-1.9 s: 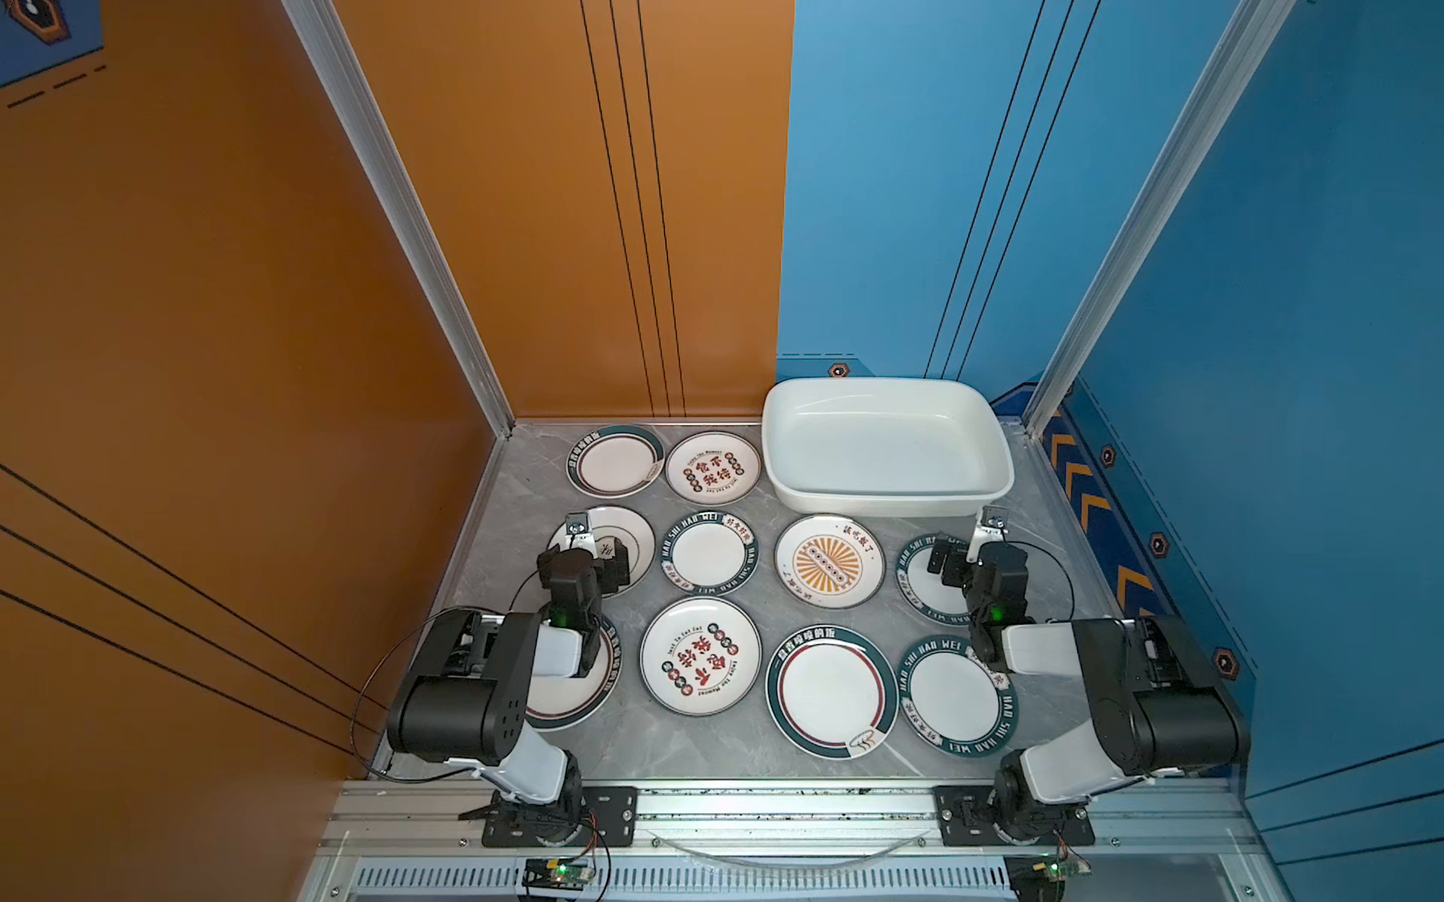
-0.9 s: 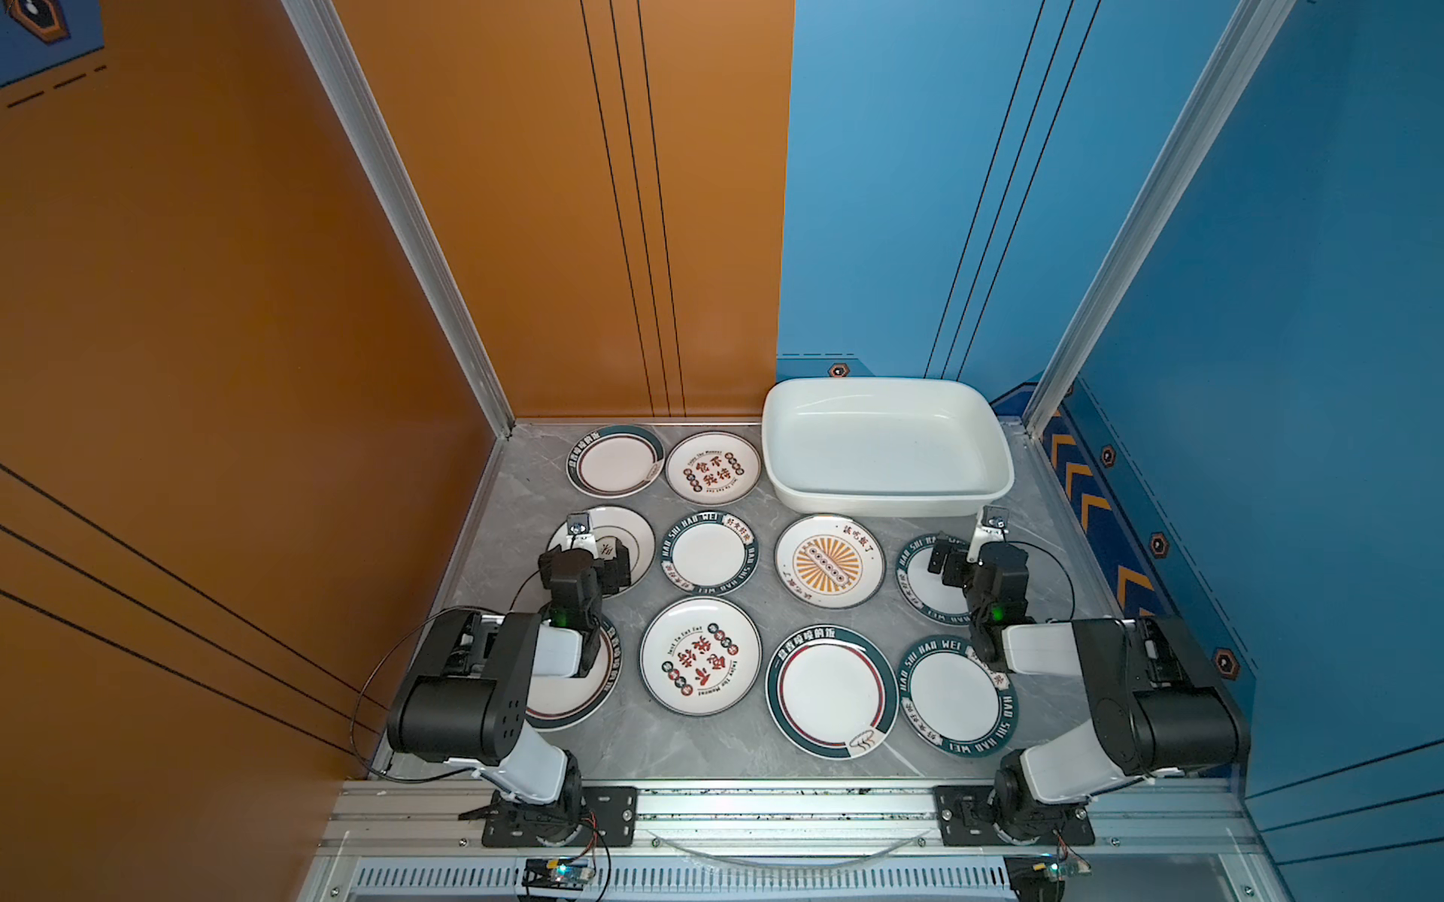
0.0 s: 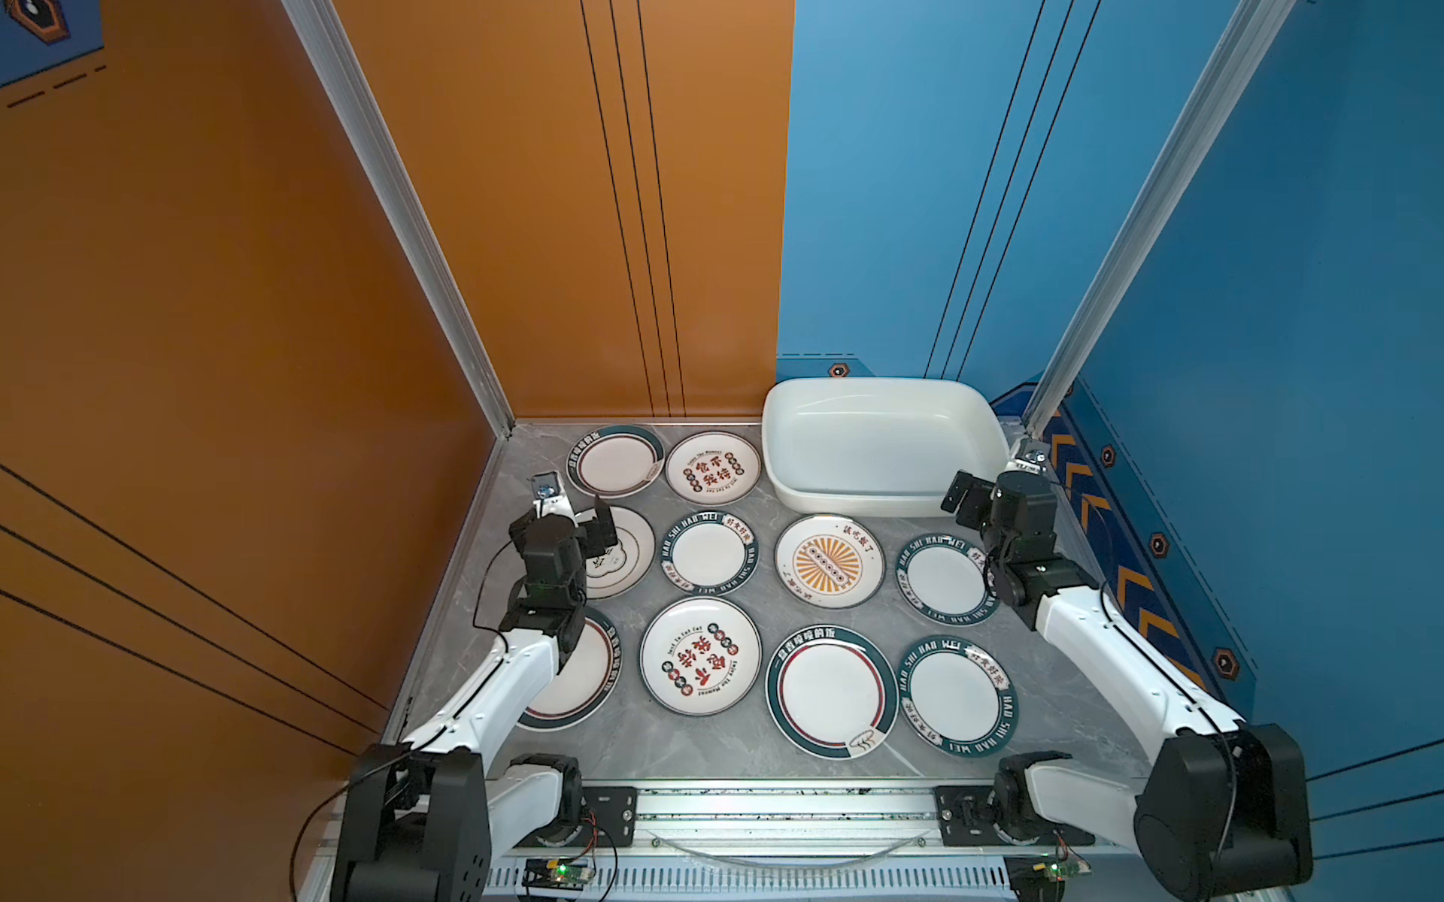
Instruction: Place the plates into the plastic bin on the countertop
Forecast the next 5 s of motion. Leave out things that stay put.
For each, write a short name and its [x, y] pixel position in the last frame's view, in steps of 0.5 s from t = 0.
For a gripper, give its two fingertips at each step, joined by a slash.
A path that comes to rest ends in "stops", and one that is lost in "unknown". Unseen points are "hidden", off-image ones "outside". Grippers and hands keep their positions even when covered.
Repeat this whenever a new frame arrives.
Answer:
green and red rimmed plate: [616, 460] [616, 460] [616, 460] [616, 460] [616, 460] [616, 460] [618, 460] [618, 464] [601, 457] [629, 465] [729, 501]
robot's left gripper: [537, 512]/[597, 500] [491, 527]/[532, 485] [533, 542]/[551, 502] [544, 510]/[563, 476] [559, 495]/[575, 470] [574, 482]/[584, 467] [582, 481]/[585, 476] [582, 478]/[583, 476] [558, 492]/[558, 490] [585, 488]/[586, 485] [677, 510]/[679, 508]
robot's right gripper: [960, 476]/[1020, 494] [953, 494]/[1004, 522] [934, 510]/[982, 536] [930, 516]/[977, 542] [927, 523]/[975, 548] [927, 530]/[975, 556] [923, 536]/[969, 561] [922, 535]/[968, 560] [912, 525]/[959, 548] [878, 518]/[922, 536] [817, 502]/[852, 513]

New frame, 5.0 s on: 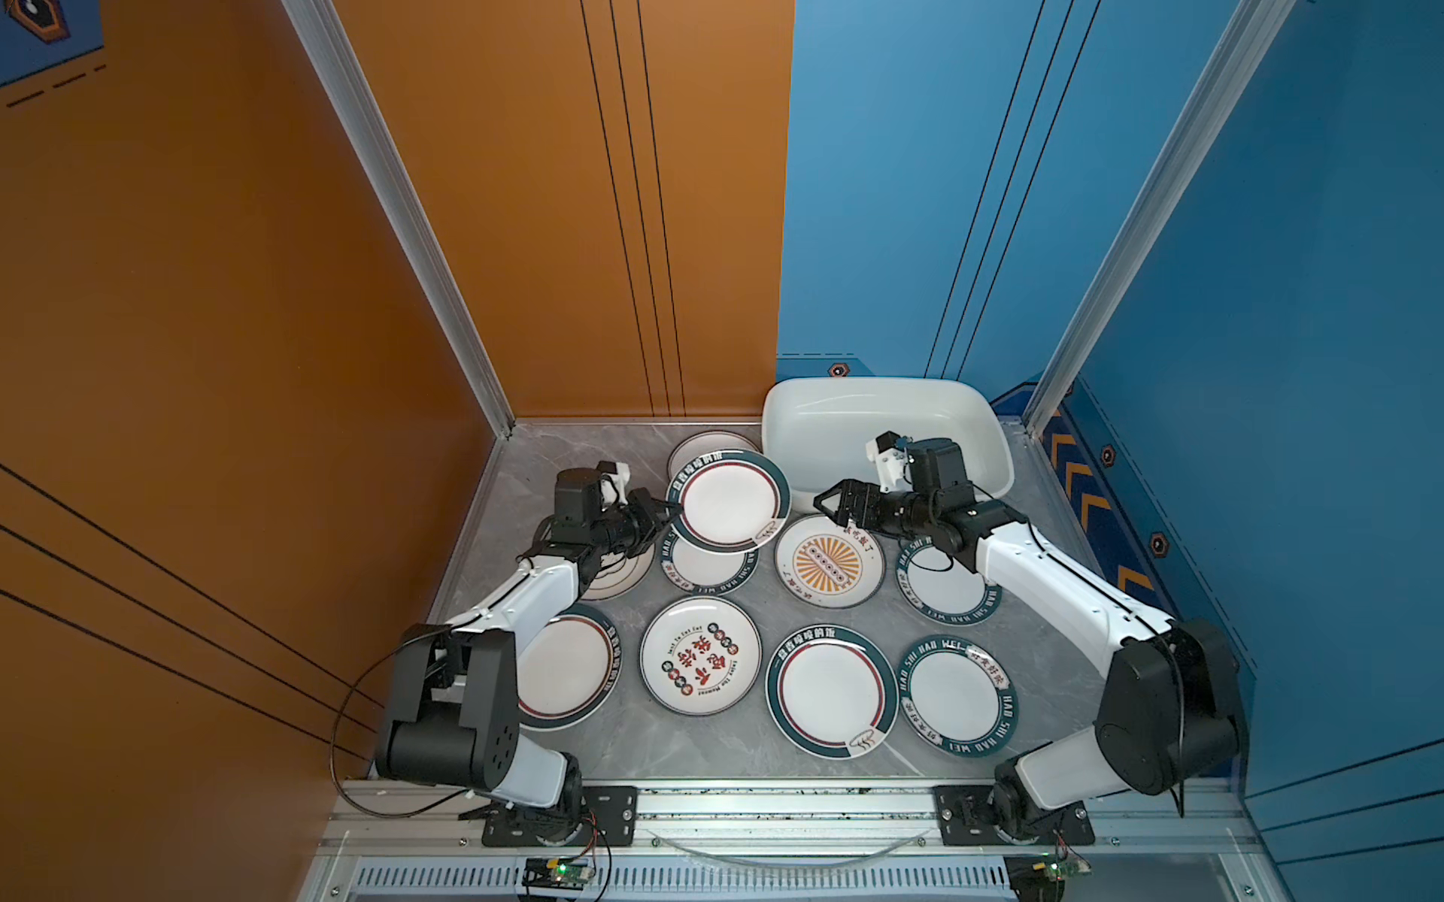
green and red rimmed plate: [729, 501] [756, 534] [765, 528] [768, 520] [777, 508] [801, 476] [826, 444] [826, 442] [819, 446] stops
robot's left gripper: [677, 510]/[679, 508] [705, 532]/[707, 531] [717, 526]/[719, 524] [718, 515]/[720, 514] [710, 529]/[745, 510] [679, 549]/[718, 531] [657, 559]/[696, 538] [656, 566]/[695, 543] [657, 567]/[695, 543] [655, 563]/[693, 540] [640, 572]/[679, 548]
robot's right gripper: [817, 502]/[852, 513] [794, 508]/[820, 518] [794, 512]/[807, 519] [793, 510]/[795, 512] [811, 483]/[813, 485] [855, 430]/[857, 432] [856, 437]/[858, 439] [851, 439]/[853, 441] [846, 446]/[852, 451] [843, 454]/[859, 465] [852, 448]/[875, 456]

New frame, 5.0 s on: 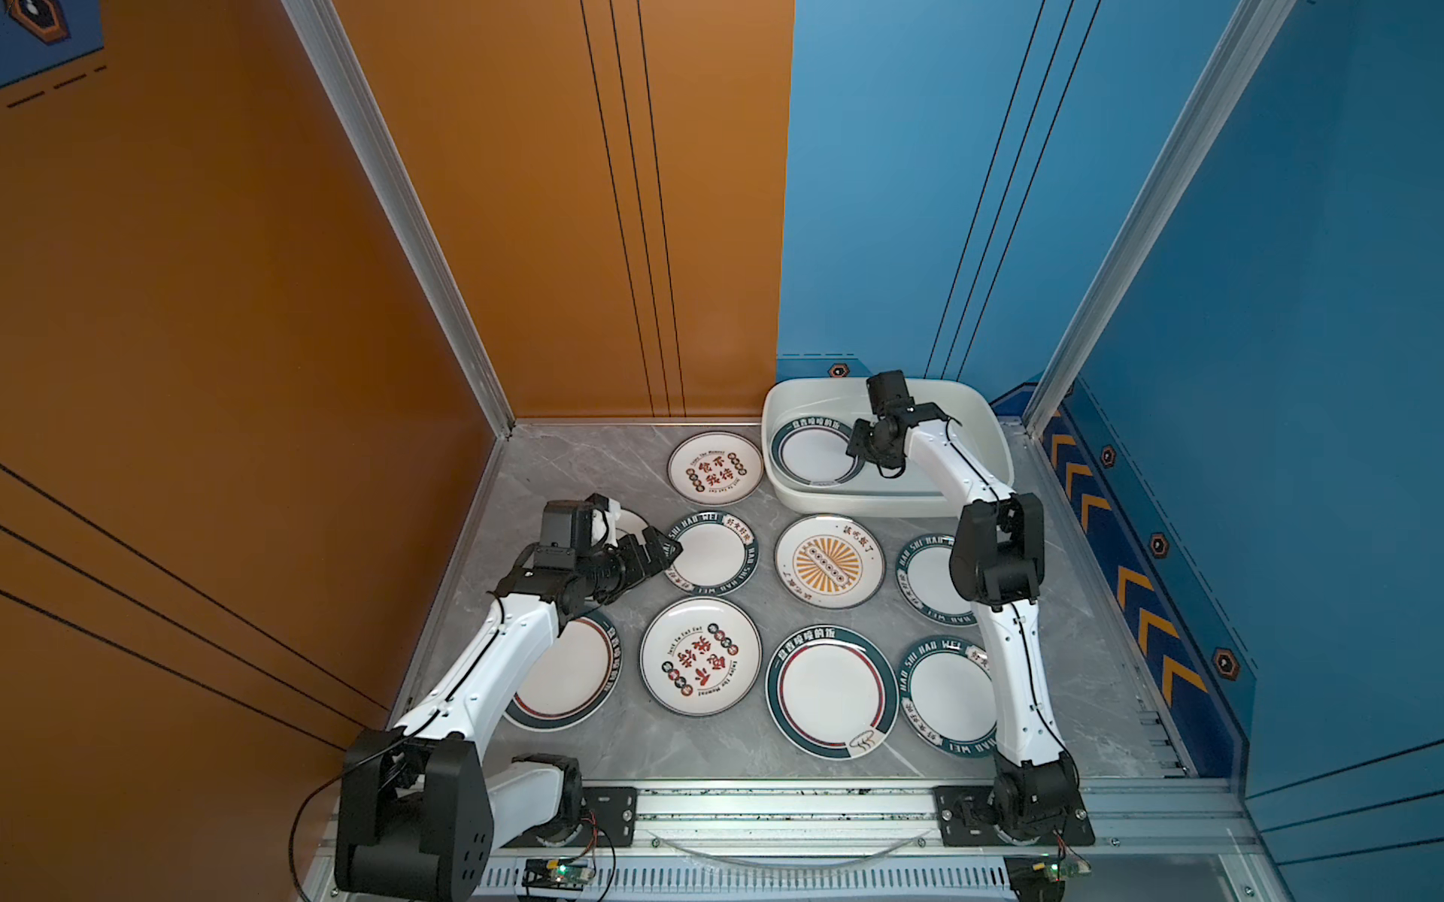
robot's left gripper: [640, 572]/[679, 548] [638, 553]/[676, 525] [657, 510]/[691, 482] [669, 504]/[695, 482] [675, 498]/[694, 482] [677, 497]/[692, 485] [684, 491]/[691, 484] [684, 488]/[686, 485] [678, 480]/[679, 479] [661, 484]/[662, 482] [677, 482]/[678, 480]
robot's right gripper: [852, 448]/[875, 456] [891, 420]/[919, 428] [901, 493]/[927, 501] [911, 506]/[937, 516] [908, 518]/[933, 529] [906, 520]/[930, 531] [904, 523]/[928, 534] [898, 524]/[922, 534] [886, 518]/[910, 528] [875, 506]/[900, 517] [857, 487]/[884, 502]

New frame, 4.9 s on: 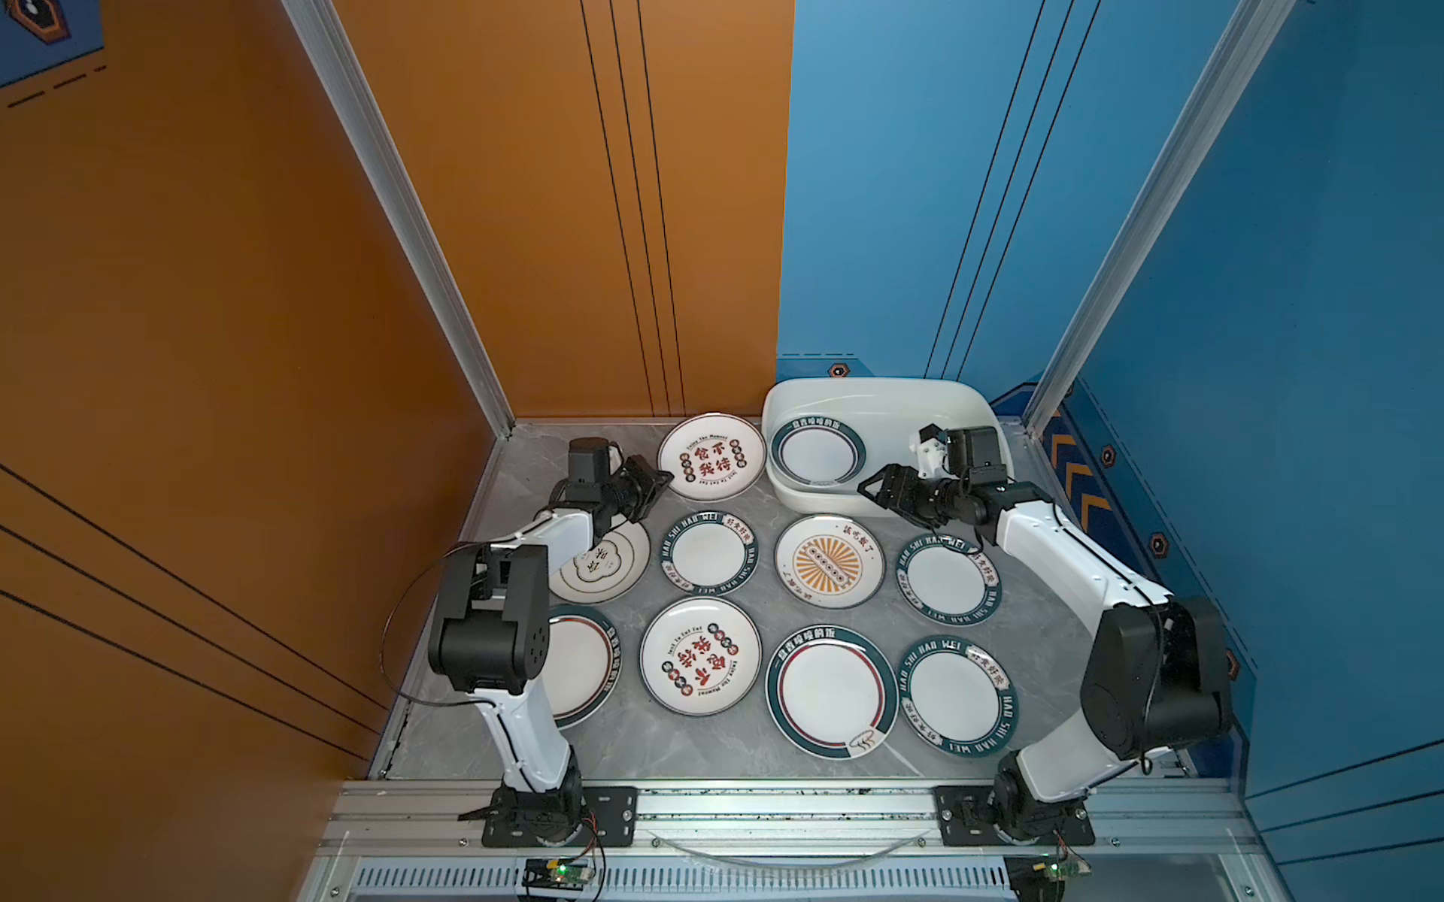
white plate with red characters: [711, 456] [739, 471] [768, 487] [780, 494] [787, 500] [800, 486] [837, 434] [839, 440] [835, 451] stops
robot's left gripper: [671, 476]/[672, 475] [701, 506]/[702, 504] [720, 503]/[722, 501] [739, 500]/[740, 499] [738, 504]/[740, 503] [725, 517]/[754, 497] [682, 528]/[721, 504] [665, 548]/[704, 523] stops
robot's right gripper: [860, 489]/[886, 503] [829, 481]/[850, 497] [811, 480]/[829, 494] [808, 492]/[820, 502] [812, 492]/[815, 496] [824, 493]/[826, 495] [868, 427]/[870, 429] [863, 436]/[865, 438] [861, 447]/[864, 450] [859, 454]/[867, 460] [854, 459]/[870, 470]

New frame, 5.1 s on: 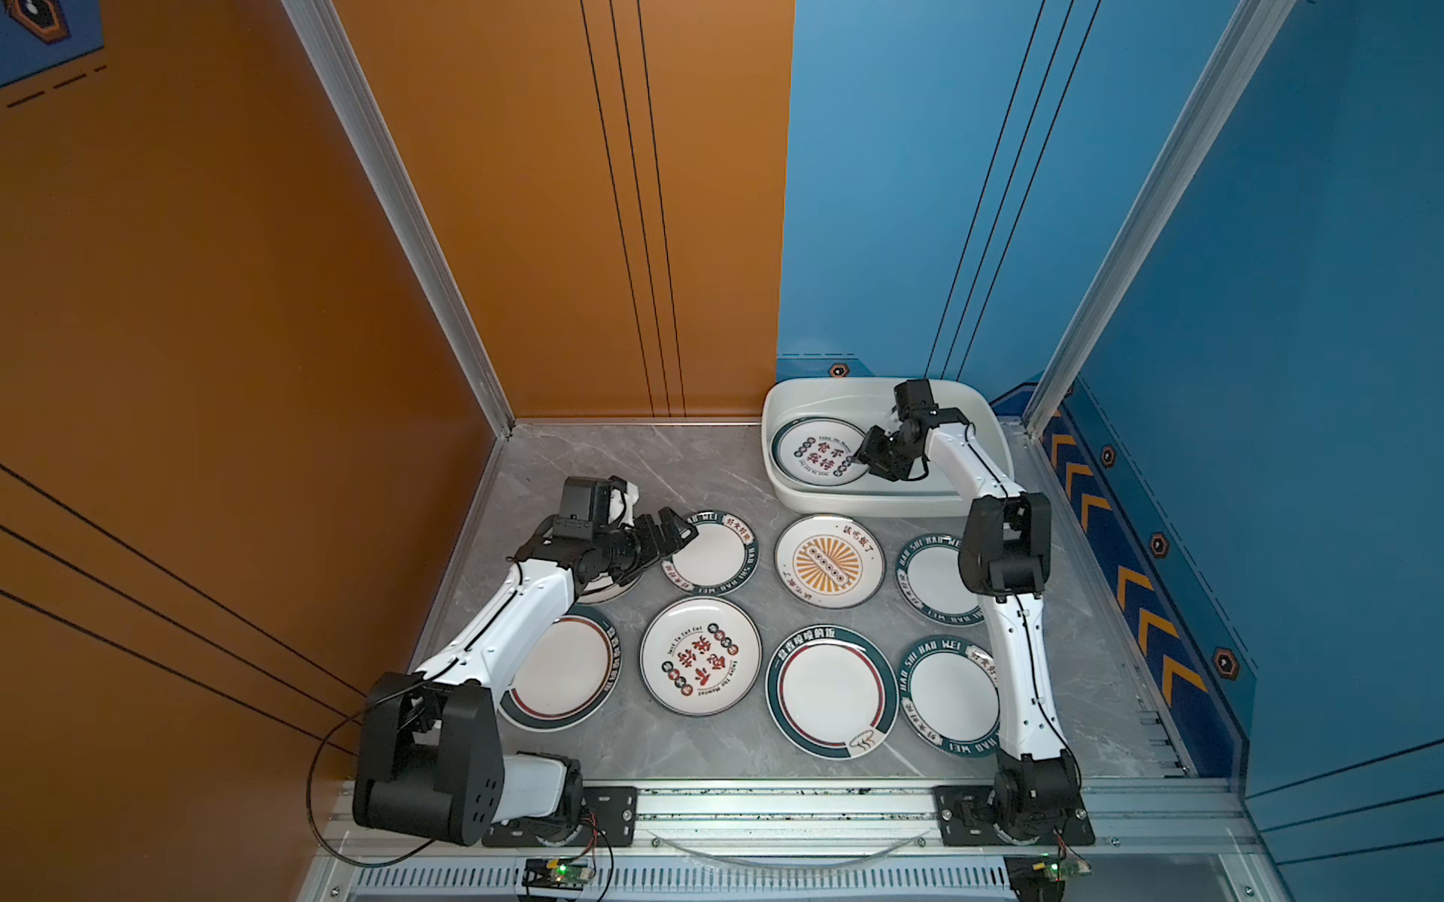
robot's left gripper: [656, 557]/[695, 532] [650, 571]/[690, 545] [652, 586]/[692, 561] [660, 602]/[691, 580] [665, 593]/[689, 575] [674, 577]/[689, 565] [679, 568]/[689, 560] [681, 564]/[684, 561] [679, 560]/[681, 558] [665, 556]/[667, 554] [662, 538]/[663, 536]
robot's right gripper: [853, 459]/[870, 470] [848, 452]/[868, 463] [871, 436]/[893, 446] [877, 477]/[900, 487] [883, 479]/[906, 490] [882, 487]/[904, 498] [884, 493]/[906, 504] [884, 496]/[906, 508] [880, 497]/[901, 509] [874, 499]/[893, 511] [852, 496]/[871, 510]

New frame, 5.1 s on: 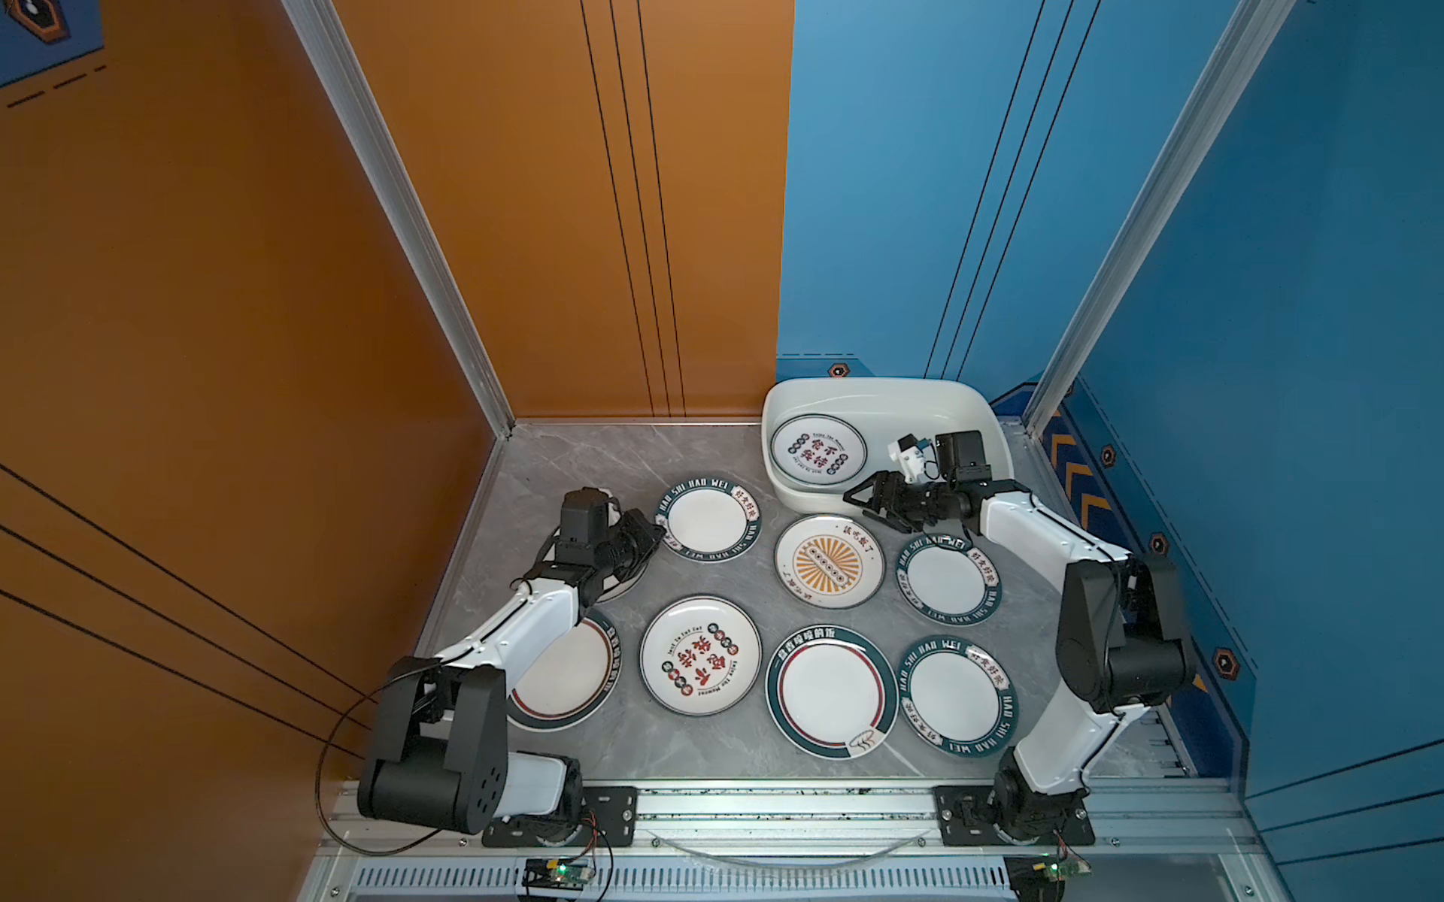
small plate with green lettered rim: [708, 519] [722, 503] [745, 503] [757, 505] [764, 496] [771, 488] [824, 471] [907, 447] [941, 444] stops
robot's left gripper: [662, 531]/[663, 530] [676, 514]/[677, 512] [697, 511]/[698, 510] [708, 514]/[709, 512] [716, 509]/[717, 508] [714, 519]/[729, 505] [684, 533]/[719, 504] [650, 540]/[688, 511] [639, 550]/[678, 520] stops
robot's right gripper: [845, 497]/[864, 511] [811, 508]/[827, 519] [791, 504]/[805, 516] [787, 500]/[795, 508] [786, 502]/[789, 506] [789, 500]/[790, 502] [861, 444]/[863, 445] [948, 434]/[949, 437] [965, 450]/[967, 453] [963, 454]/[964, 456] [962, 463]/[970, 473]

